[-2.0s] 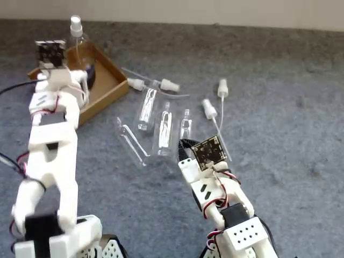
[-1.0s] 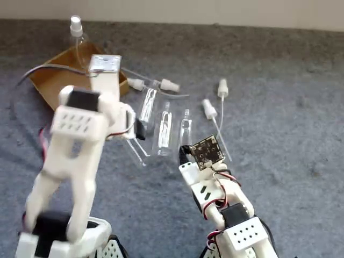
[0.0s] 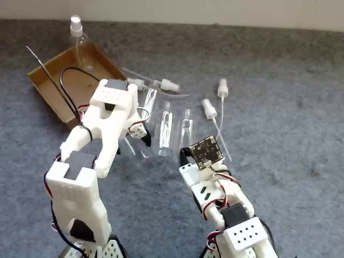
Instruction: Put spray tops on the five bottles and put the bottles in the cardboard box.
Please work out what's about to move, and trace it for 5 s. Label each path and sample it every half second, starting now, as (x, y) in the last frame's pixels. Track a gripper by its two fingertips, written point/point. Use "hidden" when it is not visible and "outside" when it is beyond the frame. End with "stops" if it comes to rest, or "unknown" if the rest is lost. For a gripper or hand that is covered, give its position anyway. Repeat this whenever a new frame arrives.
clear plastic bottle: (133, 141) (135, 143) (127, 146) (116, 149) (113, 150) (107, 148) (109, 147) (116, 135) (126, 132) (133, 135) (140, 138)
left gripper: (119, 154)/(150, 146) (122, 149)/(152, 141) (118, 149)/(142, 145) (105, 149)/(133, 154) (101, 149)/(131, 159) (97, 149)/(130, 158) (97, 148)/(126, 156) (104, 136)/(132, 146) (113, 132)/(143, 143) (119, 133)/(152, 141) (125, 133)/(160, 139)
right gripper: (182, 149)/(185, 148) (182, 149)/(185, 148) (182, 149)/(185, 148) (182, 149)/(185, 148) (182, 149)/(185, 148) (182, 149)/(185, 148) (182, 149)/(185, 148) (184, 148)/(187, 147) (190, 145)/(194, 145) (200, 142)/(203, 142) (209, 139)/(213, 139)

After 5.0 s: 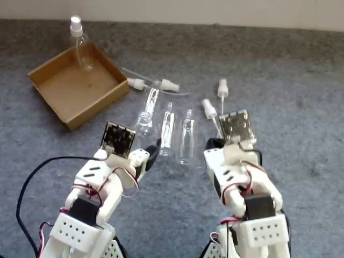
clear plastic bottle: (140, 138) (148, 144) (161, 152) (167, 154) (167, 154) (169, 157) (175, 164) (182, 174) (187, 181) stops
white spray top with tube: (215, 123) (215, 123) (215, 123) (215, 123) (214, 122) hidden hidden (242, 86) (248, 115) (253, 128) (248, 127)
left gripper: (125, 133)/(160, 139) (139, 138)/(169, 144) (152, 145)/(181, 155) (155, 146)/(184, 160) (155, 146)/(184, 160) (159, 148)/(187, 164) (166, 152)/(193, 171) (175, 160)/(202, 182) (181, 167)/(208, 191) stops
right gripper: (209, 139)/(213, 139) (207, 118)/(216, 116) (207, 111)/(221, 107) (204, 113)/(221, 107) (204, 112)/(217, 107) (212, 98)/(223, 95) (227, 72)/(240, 70) (235, 61)/(253, 59) (241, 99)/(263, 96) (247, 118)/(270, 116) (245, 121)/(268, 120)

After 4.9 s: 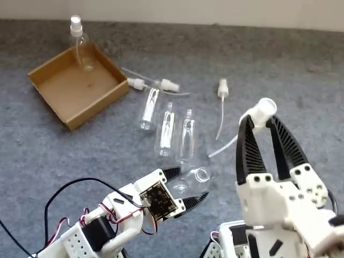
clear plastic bottle: (188, 182) (188, 182) (188, 182) (184, 175) (184, 175) (184, 175) (184, 175) (183, 174) (180, 170) (177, 167) (176, 166)
white spray top with tube: (252, 122) (235, 148) (230, 150) (240, 149) (241, 149) (242, 144) (225, 142) (211, 150) (195, 160) (188, 160) (188, 154)
left gripper: (182, 168)/(209, 192) (182, 168)/(209, 192) (182, 168)/(209, 192) (176, 162)/(203, 184) (176, 162)/(203, 184) (176, 163)/(203, 185) (176, 163)/(203, 185) (175, 162)/(203, 184) (172, 158)/(199, 178) (169, 154)/(196, 174) (168, 153)/(196, 173)
right gripper: (248, 116)/(271, 115) (232, 144)/(255, 141) (227, 147)/(250, 144) (237, 146)/(261, 145) (239, 146)/(263, 145) (240, 142)/(266, 142) (224, 137)/(246, 136) (210, 147)/(229, 144) (192, 159)/(208, 151) (185, 165)/(199, 153) (185, 166)/(200, 153)

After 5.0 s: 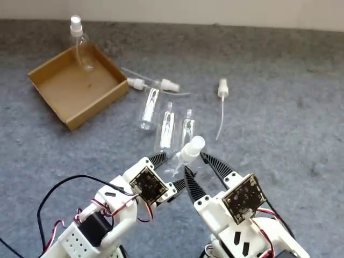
clear plastic bottle: (176, 166) (159, 148) (124, 128) (103, 118) (85, 113) (75, 111) (71, 102) (54, 86) (48, 74) (33, 71) (34, 70)
white spray top with tube: (188, 154) (169, 137) (128, 114) (104, 105) (81, 99) (73, 98) (69, 84) (51, 62) (42, 52) (25, 50) (24, 51)
left gripper: (168, 153)/(196, 173) (149, 136)/(181, 150) (111, 115)/(147, 119) (88, 109)/(124, 109) (67, 106)/(106, 102) (57, 105)/(98, 97) (52, 93)/(93, 89) (38, 82)/(72, 79) (32, 74)/(62, 71) (22, 73)/(50, 64) (23, 70)/(49, 59)
right gripper: (185, 166)/(200, 153) (185, 165)/(199, 152) (182, 153)/(195, 142) (181, 153)/(193, 143) (193, 139)/(199, 136) (196, 135)/(201, 134) stops

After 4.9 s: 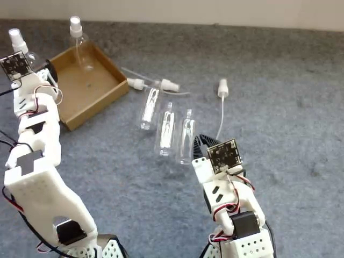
clear plastic bottle: (33, 71) (38, 68) (37, 67) (39, 66) (46, 67) (49, 68) (49, 68) (46, 68) (45, 68) (45, 69) (46, 73)
white spray top with tube: (23, 52) (28, 49) (28, 48) (31, 46) (39, 47) (44, 49) (43, 49) (40, 49) (39, 49) (39, 51) (39, 56)
left gripper: (23, 71)/(48, 60) (26, 68)/(52, 56) (25, 66)/(51, 54) (28, 64)/(54, 53) (33, 64)/(60, 55) (36, 66)/(63, 58) (36, 66)/(62, 58) (33, 66)/(59, 58) (32, 66)/(58, 58) (31, 66)/(61, 57) (30, 67)/(61, 58)

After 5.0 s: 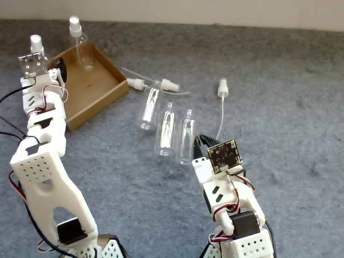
clear plastic bottle: (150, 106) (150, 106) (150, 106) (150, 106) (150, 106) (150, 106) (150, 106) (150, 106) (150, 106) (150, 106) (152, 119)
white spray top with tube: (160, 82) (160, 82) (160, 82) (160, 82) (160, 82) (160, 82) (160, 82) (160, 82) (160, 82) (161, 82) (162, 89)
left gripper: (30, 67)/(61, 58) (28, 70)/(66, 61) (36, 79)/(77, 72) (56, 93)/(97, 92) (77, 108)/(117, 113) (105, 125)/(138, 132) (112, 108)/(146, 115) (121, 89)/(154, 93) (128, 79)/(156, 80) (129, 82)/(152, 84) (135, 92)/(159, 95)
right gripper: (196, 135)/(200, 134) (196, 135)/(200, 134) (196, 135)/(201, 134) (197, 135)/(201, 134) (197, 135)/(201, 134) (205, 133)/(209, 132) stops

